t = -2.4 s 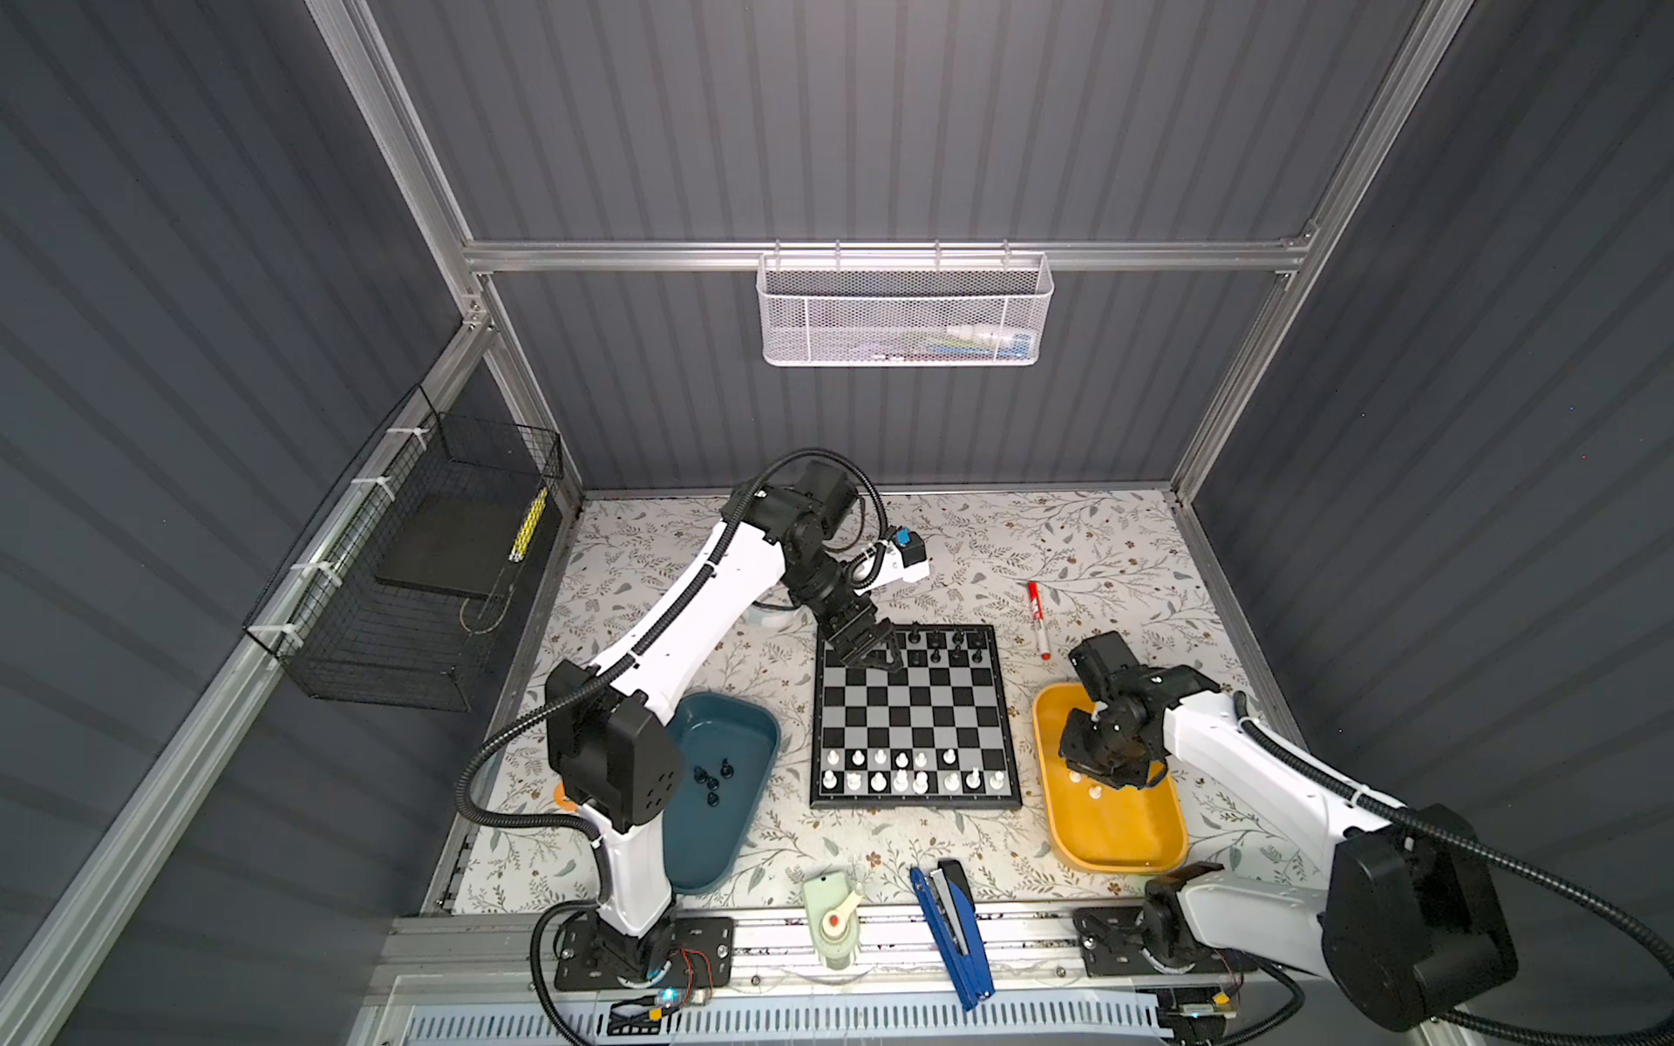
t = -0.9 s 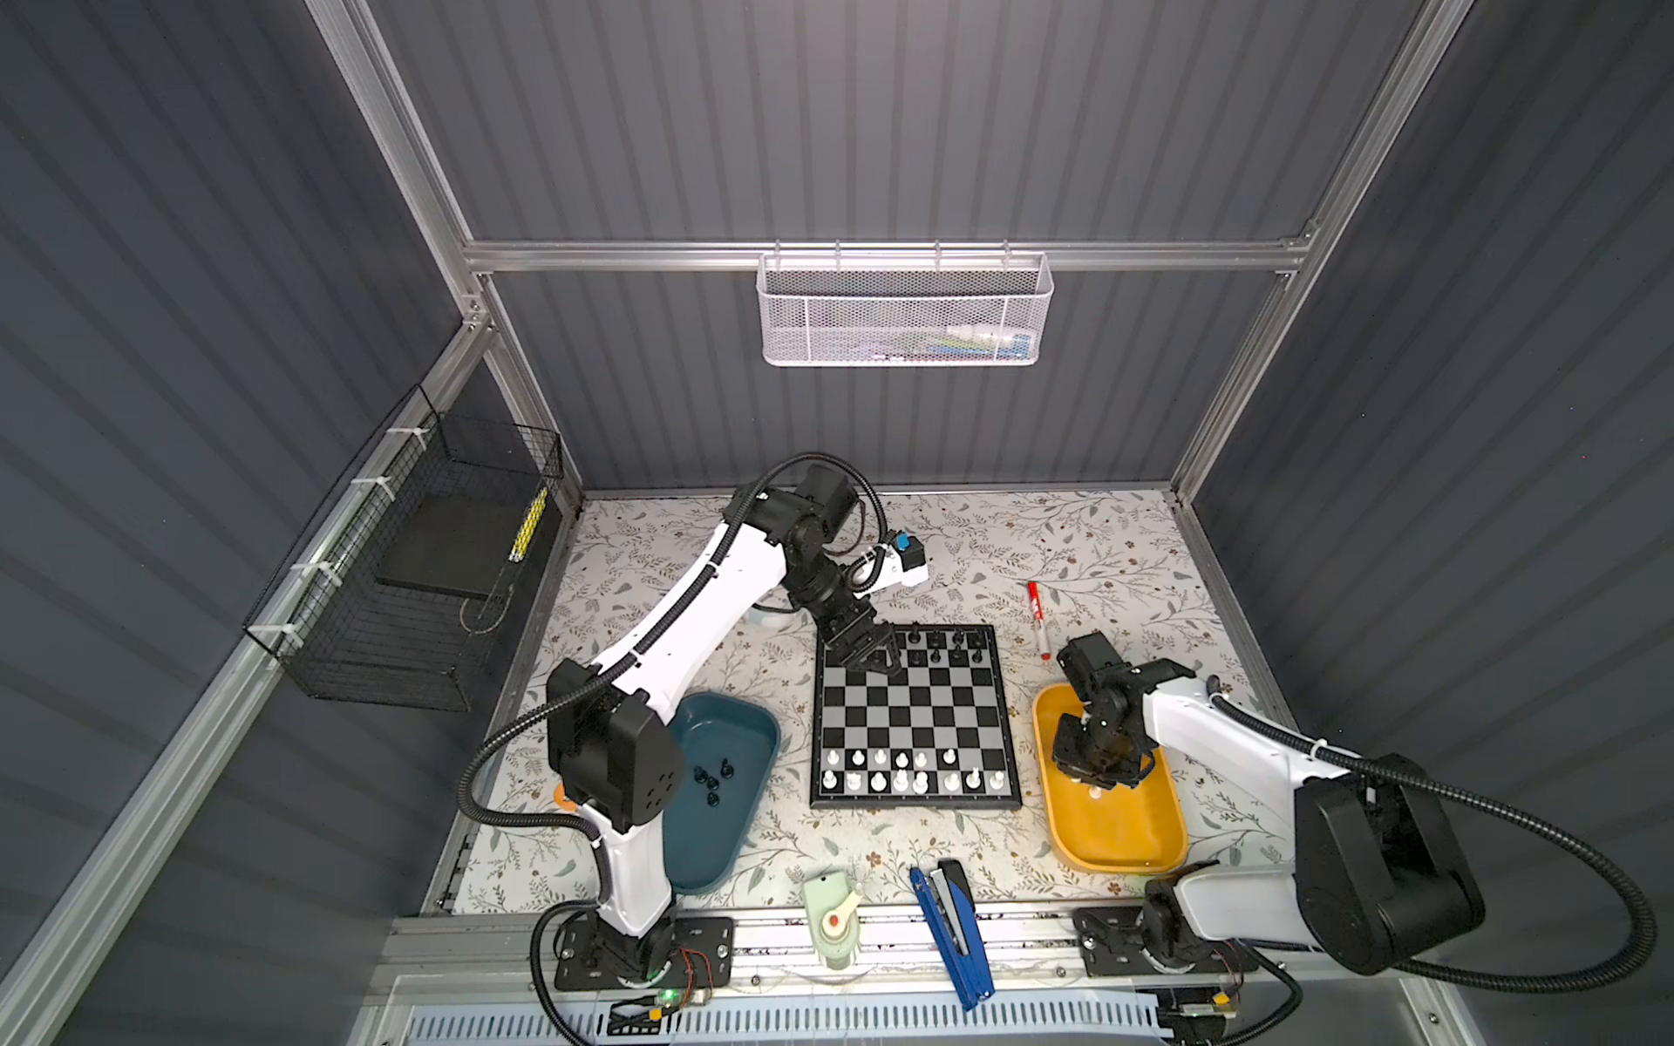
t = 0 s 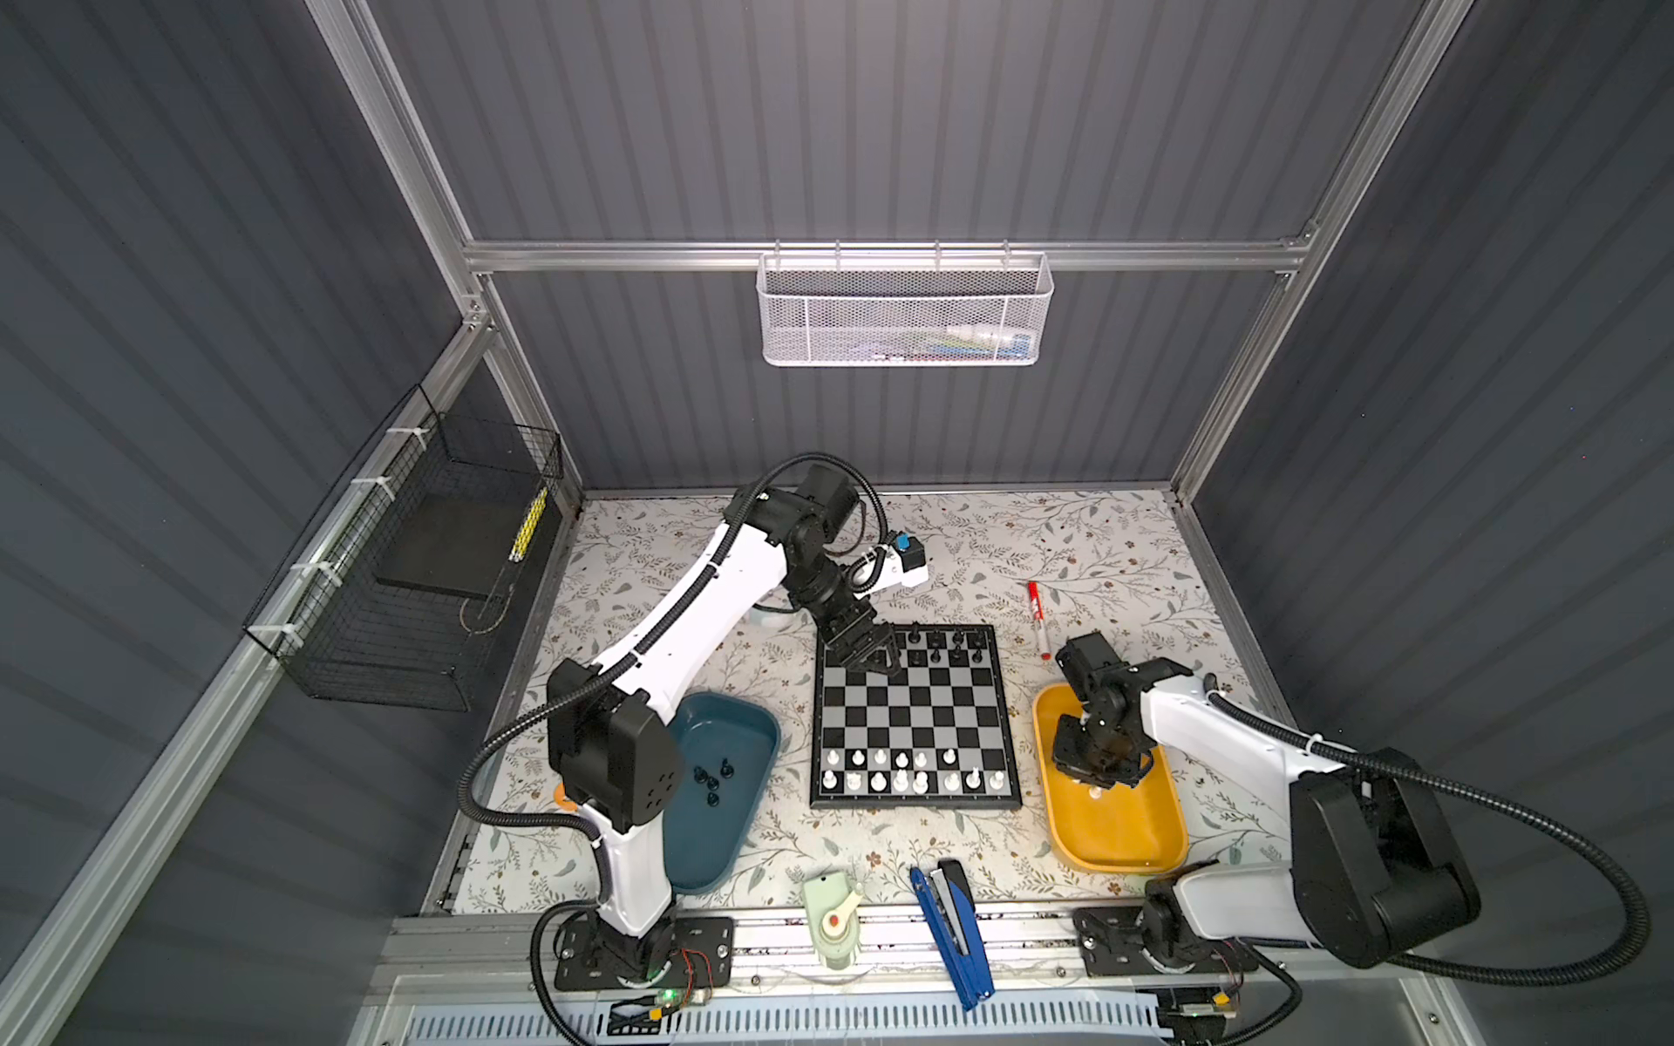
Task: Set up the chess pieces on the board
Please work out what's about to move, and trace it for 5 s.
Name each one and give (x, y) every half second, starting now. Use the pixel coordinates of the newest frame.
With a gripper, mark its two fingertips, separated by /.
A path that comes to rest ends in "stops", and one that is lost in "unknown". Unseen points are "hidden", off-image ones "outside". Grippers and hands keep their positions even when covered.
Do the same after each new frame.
robot's right gripper: (1072, 775)/(1081, 778) (1071, 773)/(1083, 777) (1071, 771)/(1082, 775) (1071, 772)/(1082, 776) (1073, 773)/(1081, 776) (1074, 772)/(1079, 773) (1074, 769)/(1078, 770) (1072, 767)/(1076, 768) (1071, 768)/(1075, 770) (1069, 759)/(1073, 760) (1056, 732)/(1060, 733)

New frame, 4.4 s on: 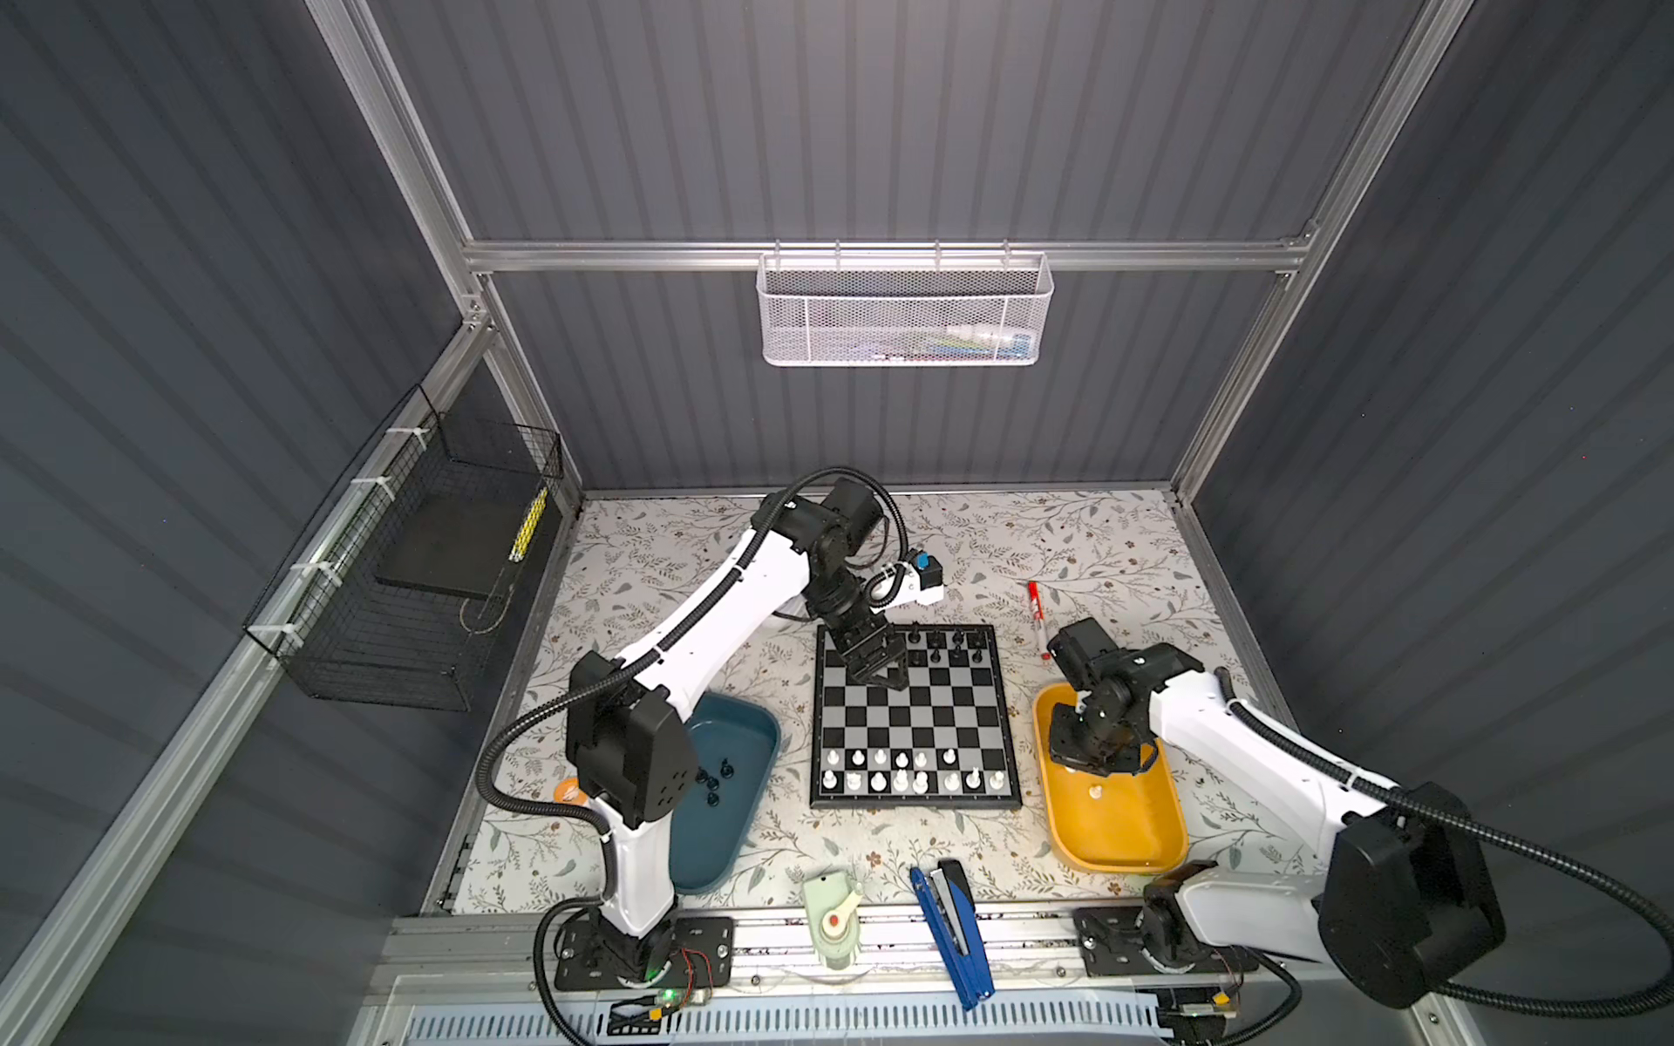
robot's right gripper: (1070, 764)/(1074, 765) (1062, 737)/(1066, 738) (1029, 724)/(1034, 724) (987, 740)/(991, 740) (973, 744)/(977, 745) stops

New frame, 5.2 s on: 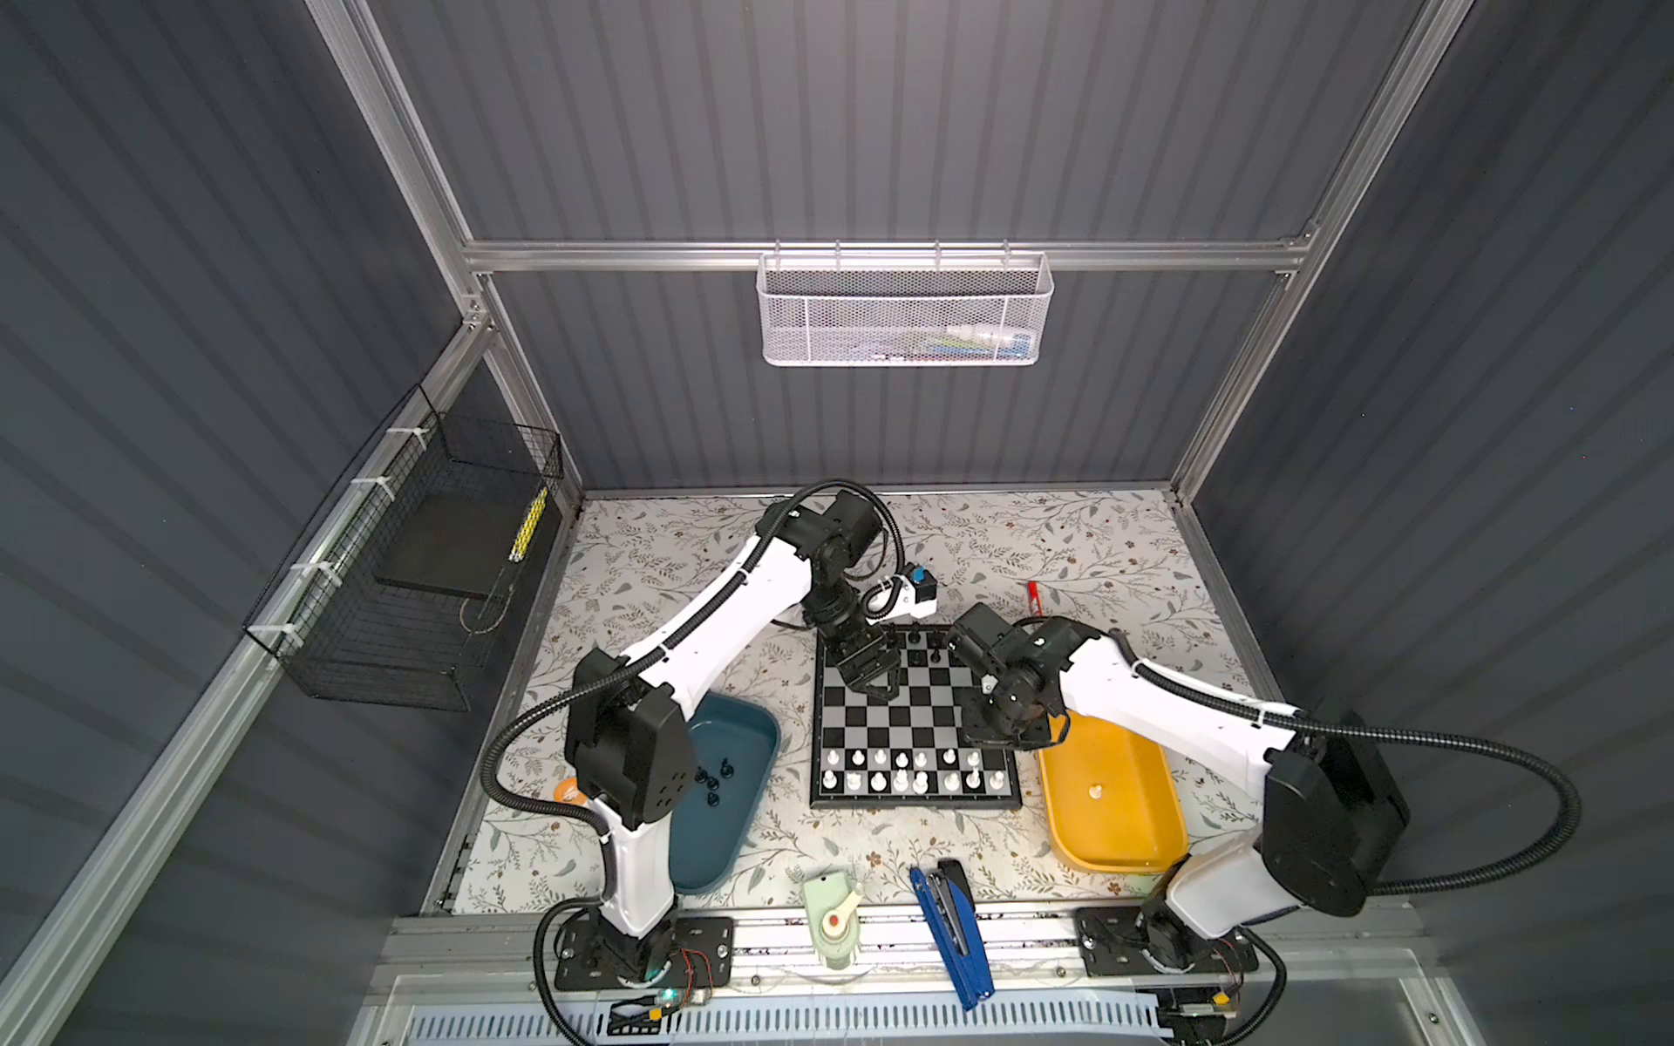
robot's right gripper: (978, 741)/(992, 741) (1047, 756)/(1065, 762) (1085, 773)/(1109, 788) (1088, 780)/(1110, 796) (1086, 782)/(1104, 796) stops

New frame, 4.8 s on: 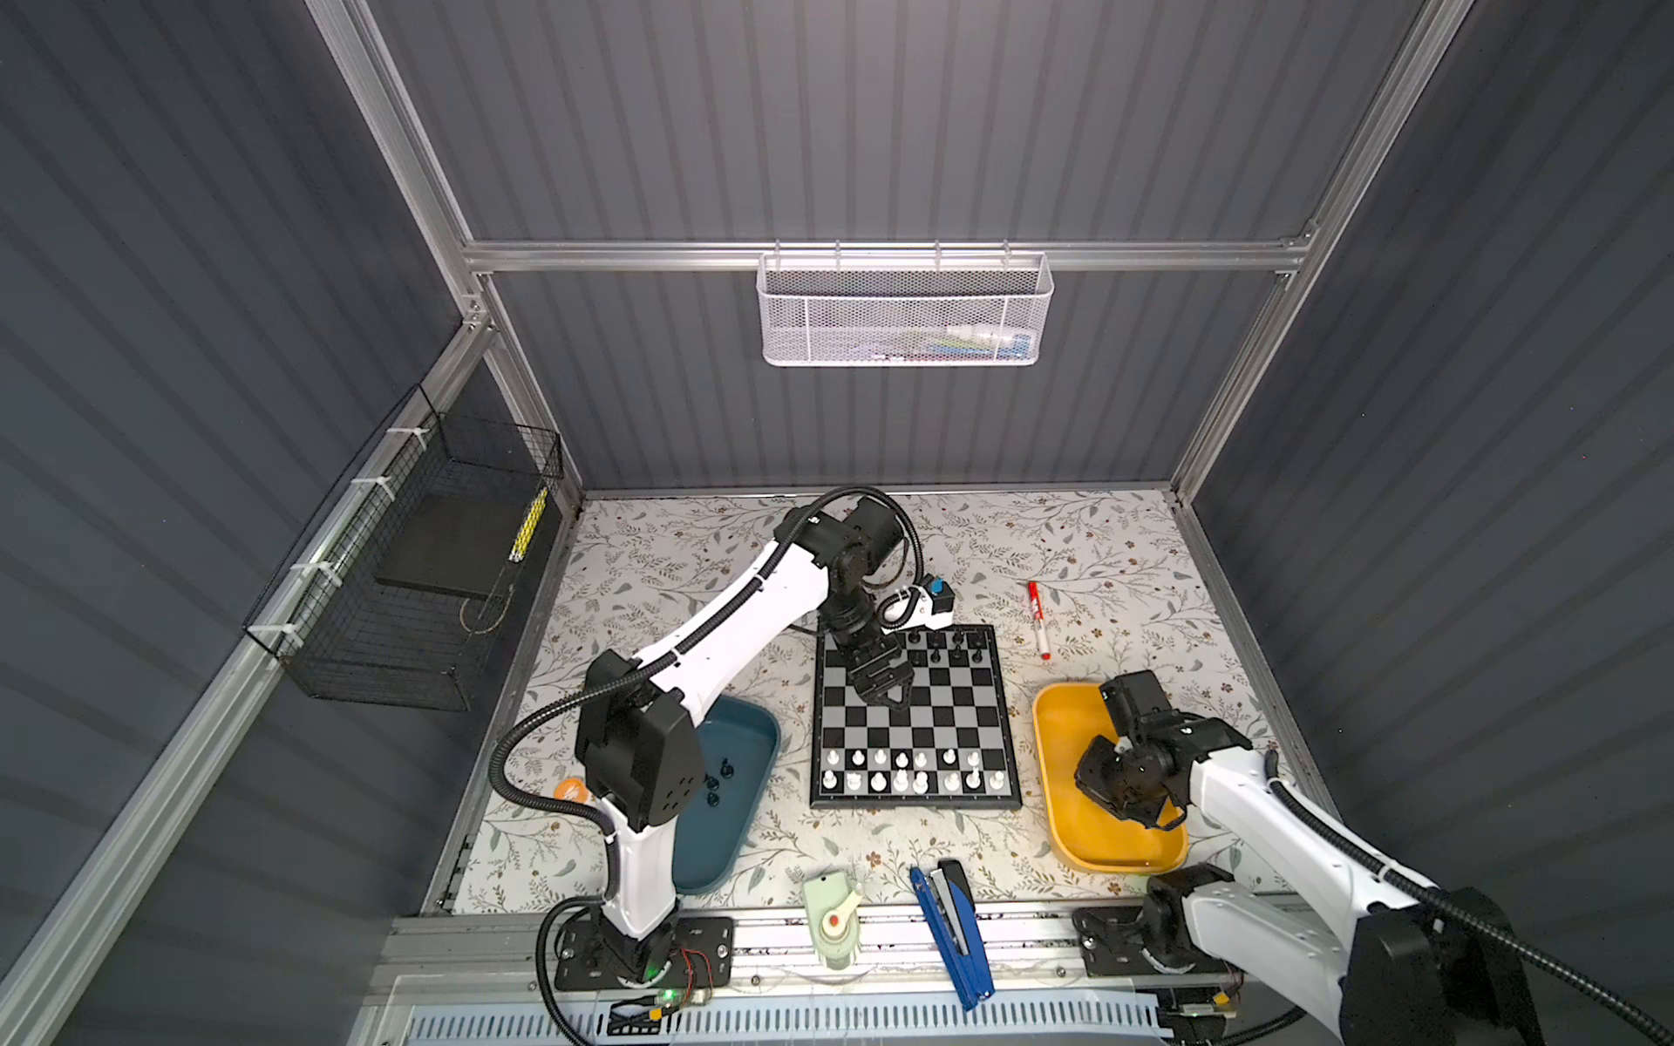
robot's right gripper: (1087, 791)/(1095, 797) (1086, 791)/(1097, 798) (1087, 787)/(1099, 795) (1089, 787)/(1099, 794) (1090, 789)/(1095, 792) (1088, 787)/(1091, 789) (1086, 780)/(1090, 782) (1083, 776)/(1087, 778) (1076, 772)/(1080, 773) stops

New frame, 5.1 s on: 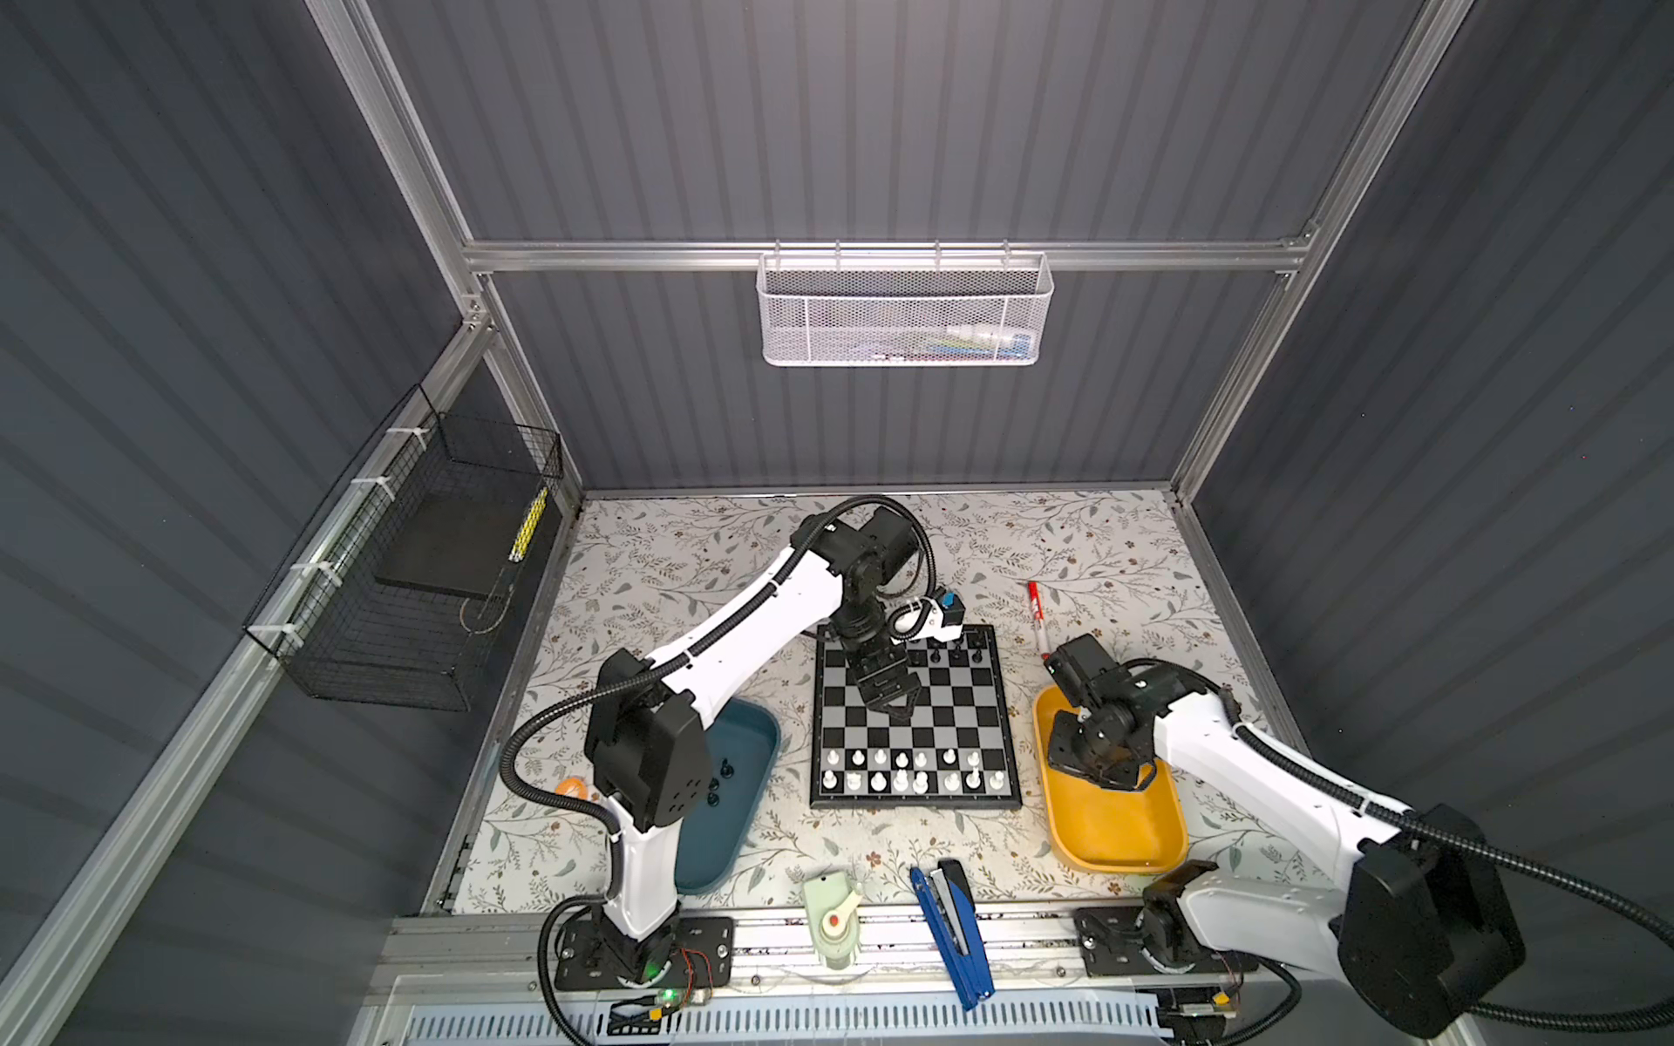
robot's left gripper: (884, 664)/(906, 716) (885, 665)/(907, 717) (885, 665)/(907, 717) (882, 663)/(904, 715) (877, 663)/(899, 715) (861, 649)/(885, 700) (832, 624)/(861, 673) (841, 628)/(868, 675) stops
robot's right gripper: (1072, 766)/(1076, 768) (1078, 758)/(1081, 759) (1081, 758)/(1085, 759) (1062, 727)/(1065, 728) (1029, 728)/(1033, 729) (1007, 729)/(1011, 730) (1002, 743)/(1006, 744) (995, 753)/(998, 753) stops

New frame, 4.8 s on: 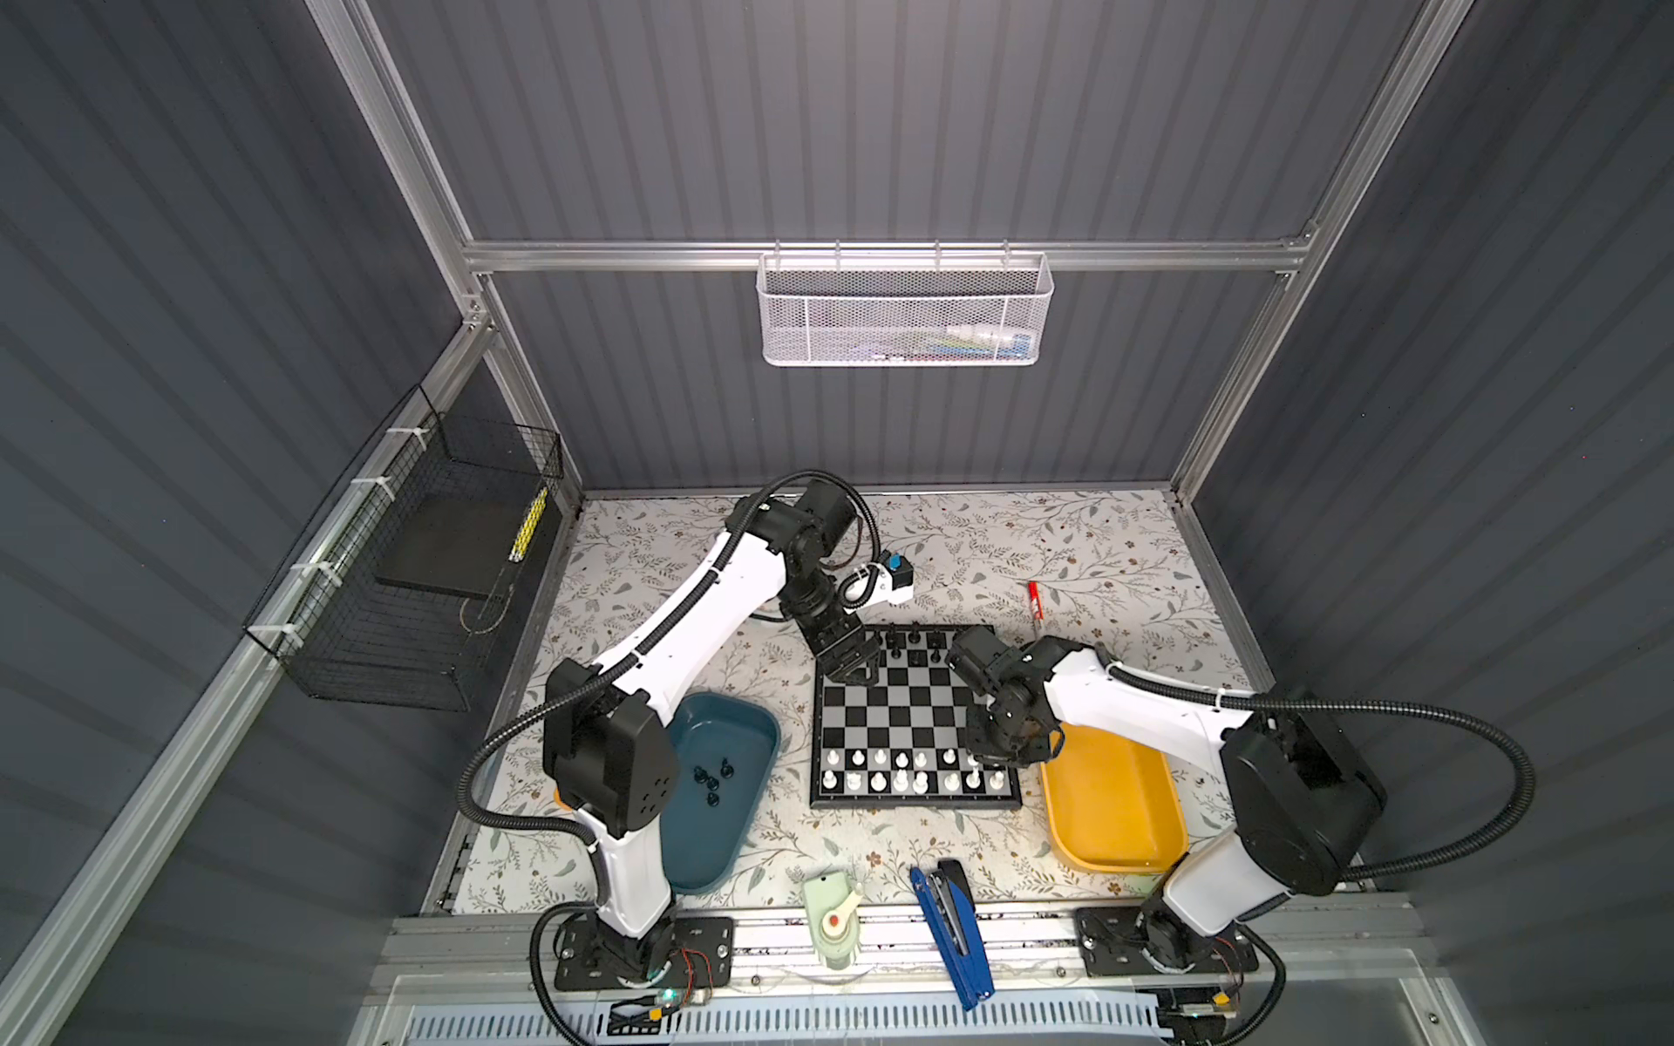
robot's left gripper: (846, 638)/(873, 683) (846, 638)/(873, 683) (846, 638)/(873, 683) (847, 637)/(873, 683) (848, 638)/(874, 683) (848, 638)/(874, 683) (841, 629)/(869, 675) (749, 590)/(792, 629) (710, 678)/(752, 710) (690, 712)/(735, 740) (691, 725)/(727, 749)
robot's right gripper: (986, 758)/(998, 759) (986, 758)/(999, 759) (984, 758)/(999, 760) (984, 758)/(998, 759) (981, 757)/(1004, 759) (984, 747)/(1008, 749) (987, 695)/(1005, 697) (990, 656)/(1005, 657) (959, 641)/(975, 641) stops

